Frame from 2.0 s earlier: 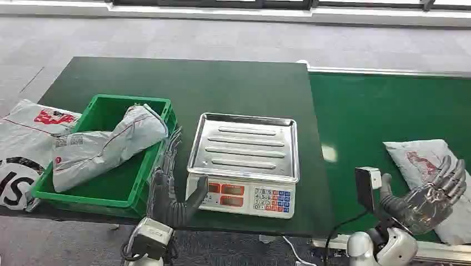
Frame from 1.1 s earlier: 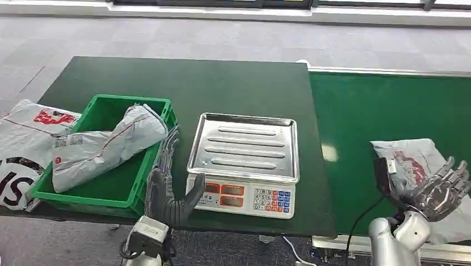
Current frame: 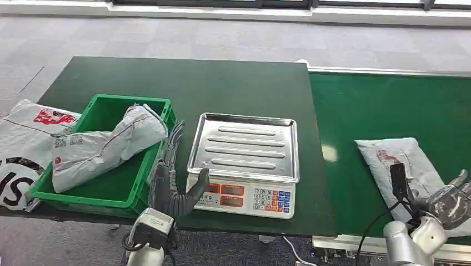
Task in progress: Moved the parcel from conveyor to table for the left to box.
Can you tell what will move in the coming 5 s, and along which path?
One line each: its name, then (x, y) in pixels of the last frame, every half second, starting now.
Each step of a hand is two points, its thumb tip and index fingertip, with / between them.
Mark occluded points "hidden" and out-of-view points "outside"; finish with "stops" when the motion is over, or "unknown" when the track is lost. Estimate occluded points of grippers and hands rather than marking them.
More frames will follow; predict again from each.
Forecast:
grey plastic parcel with red print: (410, 187) (403, 187) (396, 186) (391, 185) (386, 183) (380, 182) (389, 146) (398, 110) (314, 110) (268, 114) (244, 129)
left robot hand: (205, 170)/(183, 121) (207, 169)/(185, 120) (209, 170)/(188, 122) (204, 169)/(183, 121) (200, 167)/(178, 120) (195, 166)/(172, 118) (194, 166)/(169, 118) (192, 165)/(166, 118) (197, 163)/(173, 117) (199, 163)/(175, 118) (202, 162)/(179, 117)
right robot hand: (411, 190)/(464, 171) (398, 180)/(431, 159) (385, 180)/(407, 167) (381, 181)/(400, 171) (377, 182)/(394, 176) (372, 184)/(387, 180) (379, 165)/(400, 152) (386, 147)/(412, 123) (318, 137)/(333, 115) (280, 135)/(289, 115) (258, 144)/(261, 124)

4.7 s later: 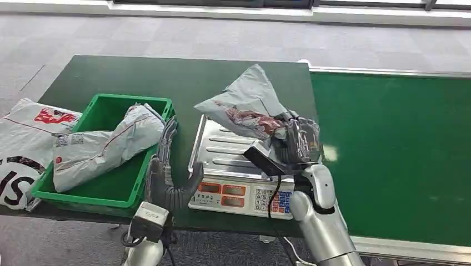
grey plastic parcel with red print: (259, 118) (234, 137) (215, 152) (222, 148) (228, 143) (234, 144) (236, 146) (235, 148) (240, 148) (246, 148) (246, 148)
left robot hand: (199, 163)/(175, 118) (204, 161)/(181, 115) (207, 160)/(186, 113) (206, 161)/(183, 115) (204, 162)/(181, 117) (204, 162)/(180, 117) (204, 163)/(180, 118) (203, 164)/(180, 118) (202, 164)/(179, 119) (202, 165)/(179, 120) (212, 163)/(196, 120)
right robot hand: (273, 137)/(281, 118) (248, 149)/(248, 128) (229, 156)/(225, 133) (240, 149)/(247, 116) (250, 141)/(269, 100) (263, 135)/(282, 96) (261, 137)/(277, 102) (254, 141)/(269, 107) (270, 131)/(299, 93) (286, 121)/(328, 79) (327, 114)/(392, 103)

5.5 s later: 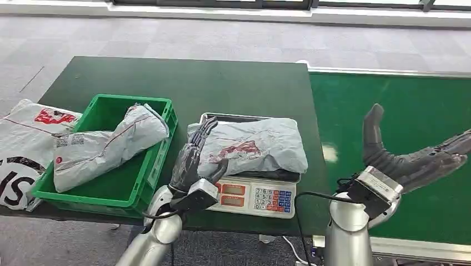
grey plastic parcel with red print: (246, 148) (246, 148) (246, 148) (247, 148) (248, 148) (247, 149) (240, 145) (190, 125) (121, 118) (83, 124) (93, 130)
left robot hand: (224, 160)/(216, 120) (247, 158)/(250, 120) (257, 159)/(268, 134) (257, 161)/(269, 145) (255, 162)/(264, 154) (247, 159)/(251, 151) (243, 152)/(244, 142) (199, 119)/(189, 107) (128, 101)/(115, 97) (101, 96)/(89, 91) (123, 95)/(113, 80)
right robot hand: (378, 105)/(470, 133) (371, 105)/(470, 124) (366, 106)/(470, 115) (364, 106)/(470, 108) (361, 107)/(469, 102) (361, 107)/(469, 102) (365, 107)/(469, 109) (377, 109)/(470, 131) (380, 109)/(470, 135) stops

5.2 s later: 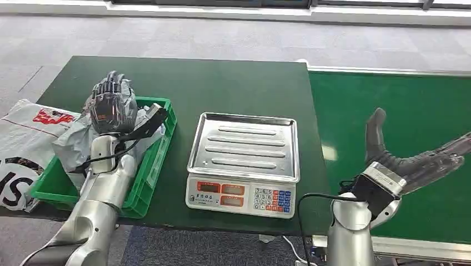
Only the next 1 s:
grey plastic parcel with red print: (96, 133) (82, 135) (76, 138)
left robot hand: (132, 94)/(122, 76) (97, 87)/(49, 69) (119, 114)/(89, 85)
right robot hand: (380, 109)/(470, 136) (378, 109)/(470, 134) (373, 123)/(464, 137)

